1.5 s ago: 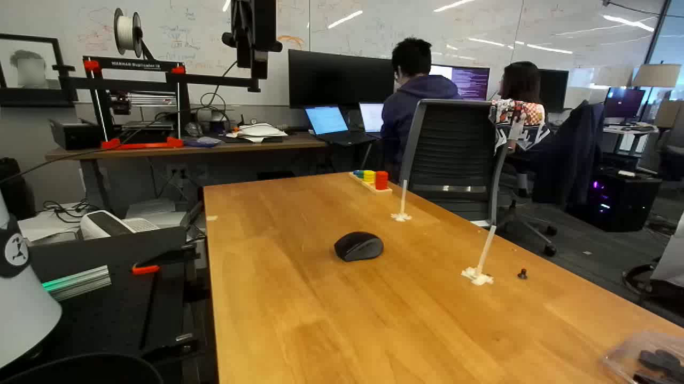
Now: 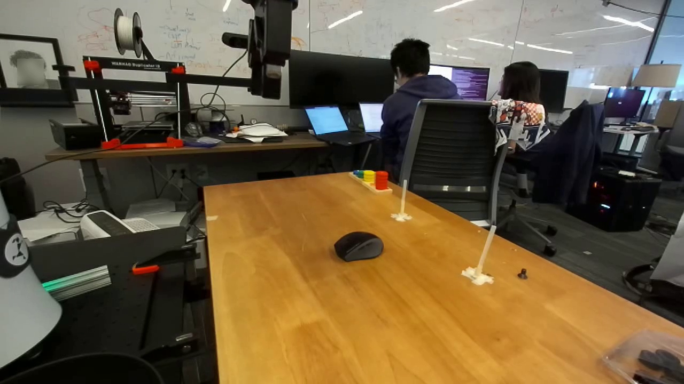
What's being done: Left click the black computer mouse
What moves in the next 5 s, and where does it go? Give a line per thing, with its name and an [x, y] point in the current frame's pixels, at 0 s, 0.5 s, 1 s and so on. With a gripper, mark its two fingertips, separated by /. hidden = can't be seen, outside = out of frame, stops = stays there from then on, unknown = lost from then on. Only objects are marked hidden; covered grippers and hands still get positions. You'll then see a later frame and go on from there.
gripper: [271, 99]/[259, 97] [300, 140]/[288, 133] [326, 179]/[316, 172] [340, 193]/[340, 193] [348, 207]/[348, 207] [349, 221]/[349, 221] [350, 234]/[350, 233] [350, 243]/[349, 243] [347, 249]/[347, 249] [350, 244]/[350, 244] [350, 195]/[350, 195]

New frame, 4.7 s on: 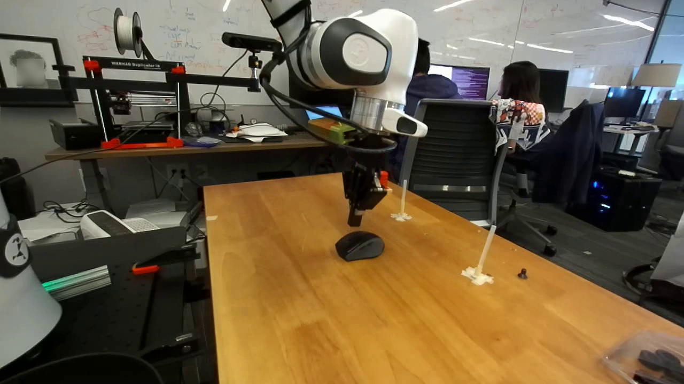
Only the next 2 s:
gripper: [354, 227]/[353, 227] [342, 166]/[341, 165] [340, 113]/[338, 113] [341, 90]/[340, 90] [341, 90]/[330, 89]

